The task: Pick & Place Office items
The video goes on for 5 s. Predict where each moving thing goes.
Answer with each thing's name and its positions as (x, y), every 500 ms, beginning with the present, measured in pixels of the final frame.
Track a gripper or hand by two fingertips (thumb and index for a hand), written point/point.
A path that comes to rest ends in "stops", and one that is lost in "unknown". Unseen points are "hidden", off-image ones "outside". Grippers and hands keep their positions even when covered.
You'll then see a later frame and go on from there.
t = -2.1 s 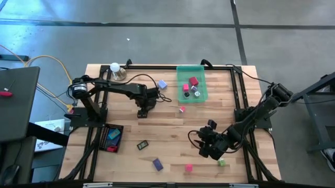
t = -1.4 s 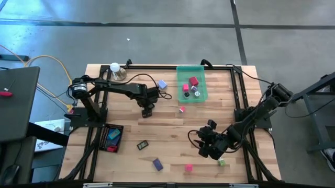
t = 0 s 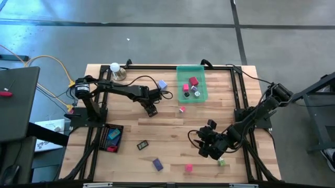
black eraser with label: (152, 112) (153, 112) (144, 116) (131, 126) hidden hidden hidden hidden hidden hidden hidden
robot's left gripper: (149, 102)/(153, 109) (149, 106)/(151, 109) (144, 103)/(147, 107) (126, 117)/(129, 120) (116, 130)/(119, 133) (112, 133)/(116, 135) (111, 131)/(115, 133) stops

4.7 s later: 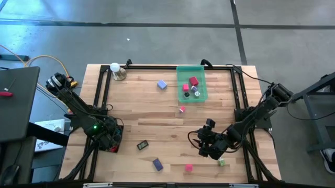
human hand: outside outside outside outside outside outside outside (144, 186)/(146, 180) (145, 186)/(148, 179) (146, 185)/(151, 177) (147, 184)/(153, 176)
robot's left gripper: (110, 131)/(115, 135) (109, 131)/(114, 134) (107, 132)/(114, 136) (105, 135)/(114, 139) (125, 119)/(131, 125) (144, 99)/(147, 106) (154, 91)/(153, 100) (162, 78)/(161, 87) (165, 79)/(163, 87) (165, 80)/(162, 88) (166, 81)/(164, 89)

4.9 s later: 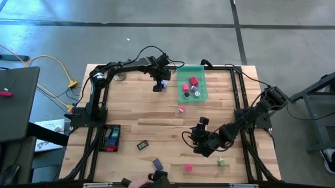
human hand: (147, 184)/(153, 176) (147, 185)/(152, 178) (146, 185)/(150, 179) (146, 185)/(149, 175) (145, 183)/(147, 173) (145, 182)/(149, 173) (146, 181)/(152, 173) (146, 181)/(153, 173) (151, 178)/(153, 170) (154, 177)/(153, 169) (149, 180)/(151, 173)
robot's left gripper: (166, 80)/(164, 88) (165, 80)/(165, 89) (165, 79)/(166, 89) (165, 74)/(163, 85) (161, 65)/(165, 75) (164, 76)/(162, 86) (165, 79)/(162, 89) (165, 79)/(161, 89) (164, 80)/(161, 90) (164, 80)/(161, 90) (163, 83)/(160, 91)

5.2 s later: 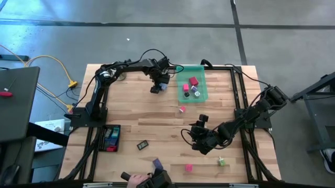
light blue box sharpener: (163, 86) (162, 92) (169, 107) (179, 119) (180, 132) (181, 144) (182, 147) (183, 148) (184, 146) (185, 150) (186, 155)
robot's left gripper: (162, 85)/(160, 91) (161, 91)/(159, 97) (166, 113)/(165, 118) (185, 115)/(181, 120) (183, 132)/(176, 135) (184, 146)/(177, 150) (186, 147)/(179, 151) (186, 147)/(179, 151) (187, 142)/(181, 146) (188, 139)/(182, 143) (189, 138)/(182, 142)
robot's right gripper: (188, 131)/(189, 125) (188, 133)/(189, 126) (183, 143)/(183, 136) (190, 152)/(189, 145) (193, 143)/(196, 136) (189, 149)/(191, 142) (183, 150)/(183, 142) (181, 150)/(180, 146) (183, 151)/(182, 147) (185, 150)/(184, 146) (186, 155)/(185, 151)

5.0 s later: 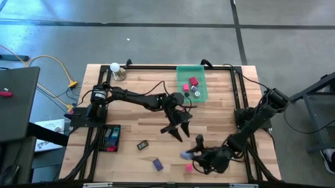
light blue box sharpener: (186, 155) (185, 152) (193, 142) hidden hidden hidden hidden hidden hidden (193, 83) (193, 83)
robot's left gripper: (189, 138)/(182, 142) (191, 136)/(183, 142) (179, 126)/(173, 135) (153, 104)/(155, 117) (140, 102)/(143, 115) (135, 103)/(138, 115) (136, 104)/(139, 116) (138, 106)/(142, 118) (139, 107)/(143, 118) (147, 115)/(151, 126) (158, 120)/(162, 133)
robot's right gripper: (186, 155)/(185, 151) (186, 153)/(186, 149) (193, 143)/(193, 139) (197, 115)/(199, 111) (198, 92)/(200, 90) (191, 82)/(194, 80) (191, 83)/(193, 81) (189, 85)/(194, 81) (185, 82)/(192, 77) (184, 95)/(188, 89) (190, 123)/(192, 116)

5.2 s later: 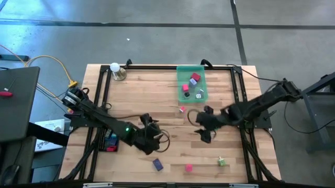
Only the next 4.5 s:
robot's right gripper: (194, 130)/(195, 122) (197, 138)/(198, 129) (191, 137)/(191, 128) (187, 126)/(186, 118) (186, 120)/(185, 112) (185, 116)/(183, 108) (185, 112)/(183, 104) (184, 113)/(182, 106) (184, 114)/(183, 109) (184, 114)/(183, 110)

